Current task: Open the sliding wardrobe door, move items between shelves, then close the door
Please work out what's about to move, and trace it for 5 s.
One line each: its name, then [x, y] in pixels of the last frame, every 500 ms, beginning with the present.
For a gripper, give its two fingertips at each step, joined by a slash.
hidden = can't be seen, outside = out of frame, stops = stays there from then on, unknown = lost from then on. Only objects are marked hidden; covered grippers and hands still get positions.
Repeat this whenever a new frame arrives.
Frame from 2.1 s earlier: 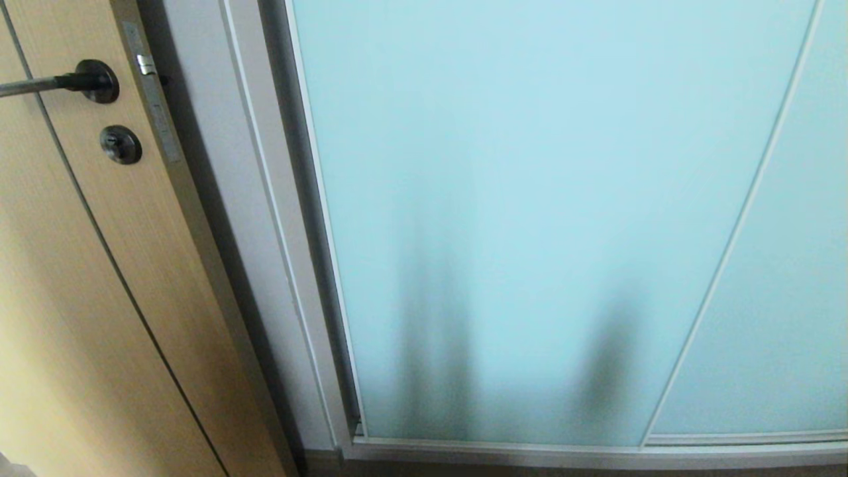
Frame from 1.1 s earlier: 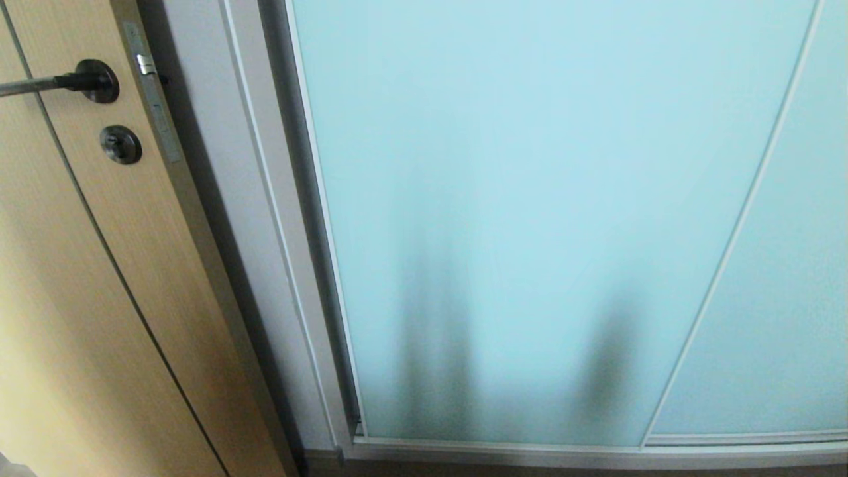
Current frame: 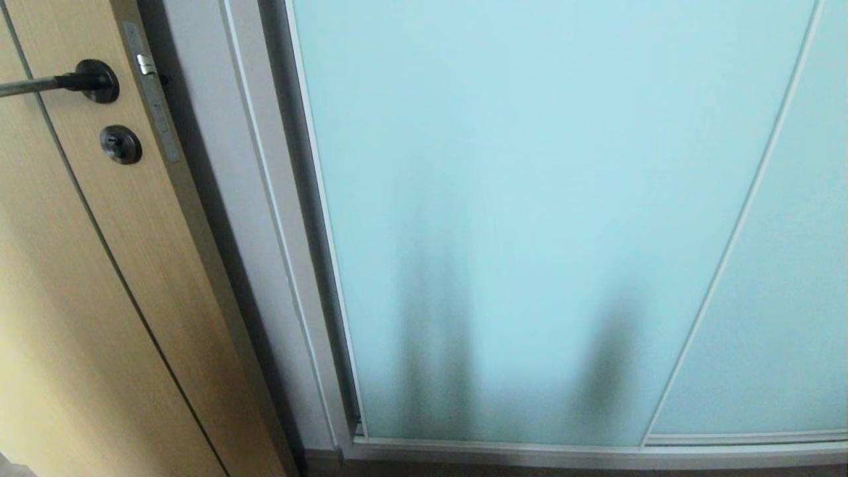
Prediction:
robot's left gripper: outside outside outside outside [79, 105]/[80, 105] [187, 126]/[188, 126] [224, 141]/[225, 141] [238, 144]/[239, 144] [258, 137]/[259, 137] [268, 139]/[269, 139] [279, 149]/[280, 149]

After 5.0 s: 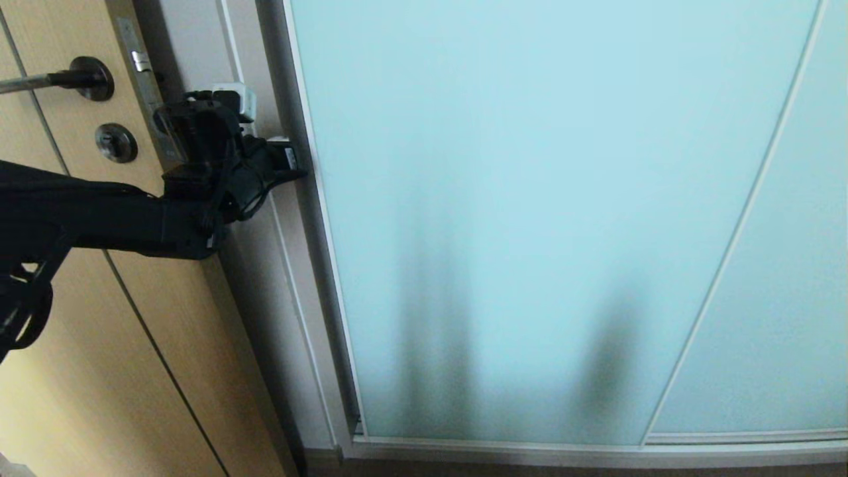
light blue sliding wardrobe door: [530, 212] [530, 212] [533, 212] [536, 212] [573, 210] [609, 211] [640, 215] [667, 219] [685, 224] [697, 228] [708, 232]
robot's left gripper: [279, 149]/[280, 149] [286, 152]/[287, 152] [302, 155]/[303, 155] [314, 164]/[315, 164] [346, 165]/[347, 165] [379, 165]/[379, 165] [426, 175]/[427, 175] [458, 193]/[459, 193] [500, 212]/[501, 213] [536, 230]/[537, 230] [567, 242]/[568, 243]

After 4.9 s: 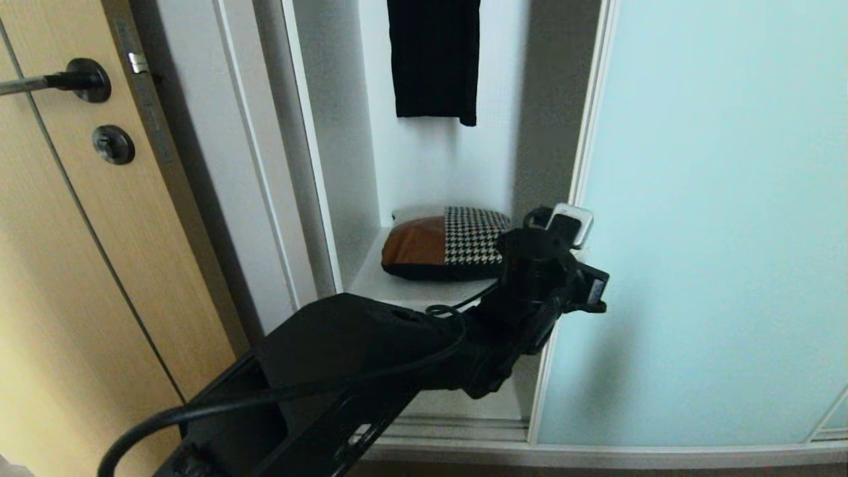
light blue sliding wardrobe door: [706, 232] [716, 235] [725, 237] [729, 239] [733, 240] [737, 241] stops
robot's left gripper: [566, 246]/[567, 246] [508, 156]/[509, 156] [290, 98]/[291, 98] [23, 161]/[25, 160] outside outside outside stops

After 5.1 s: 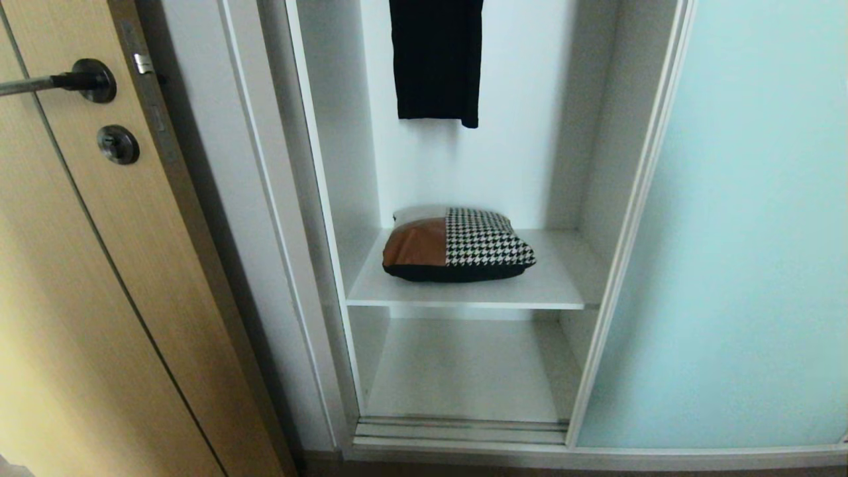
robot's right gripper: outside [710, 151]/[711, 151] [661, 152]/[662, 152] [642, 158]/[643, 158] [635, 173]/[636, 173] [639, 181]/[639, 182] [650, 181]/[651, 182] [660, 178]/[661, 179] [673, 181]/[674, 182] [678, 188]/[679, 189] [666, 185]/[667, 186]

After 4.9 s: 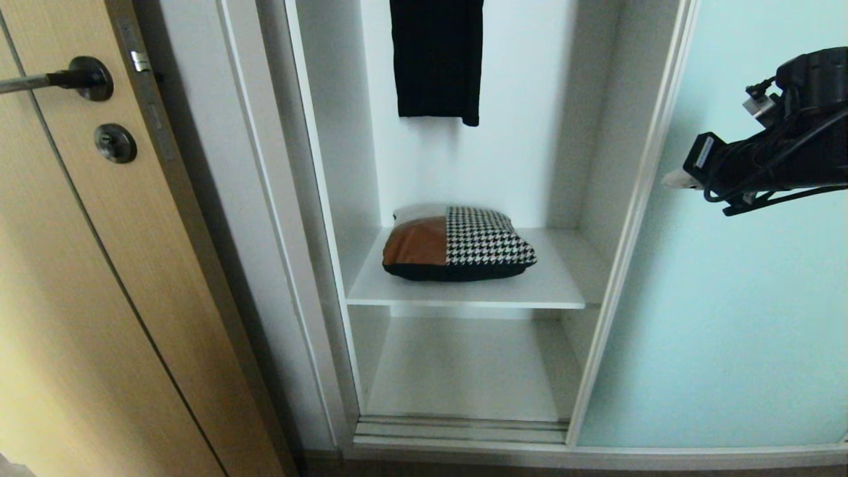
light blue sliding wardrobe door: [739, 242] [739, 242] [739, 242] [739, 242] [742, 244] [749, 248] [755, 252] [760, 256] stops
robot's right gripper: [667, 184]/[668, 185] [645, 190]/[646, 190] [626, 189]/[626, 190] [624, 187]/[625, 187] [632, 190]/[633, 191] [643, 192]/[644, 192] [650, 183]/[651, 184] [683, 191]/[683, 191] [758, 251]/[759, 251] outside outside

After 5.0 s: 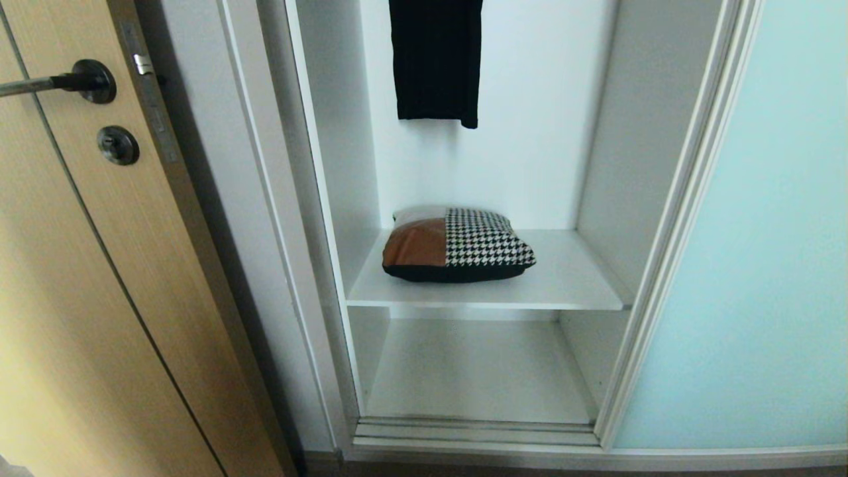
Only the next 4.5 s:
light blue sliding wardrobe door: [763, 258] [763, 258] [763, 258] [763, 258] [763, 258] [763, 258] [763, 258] [763, 258] [769, 275] [776, 293]

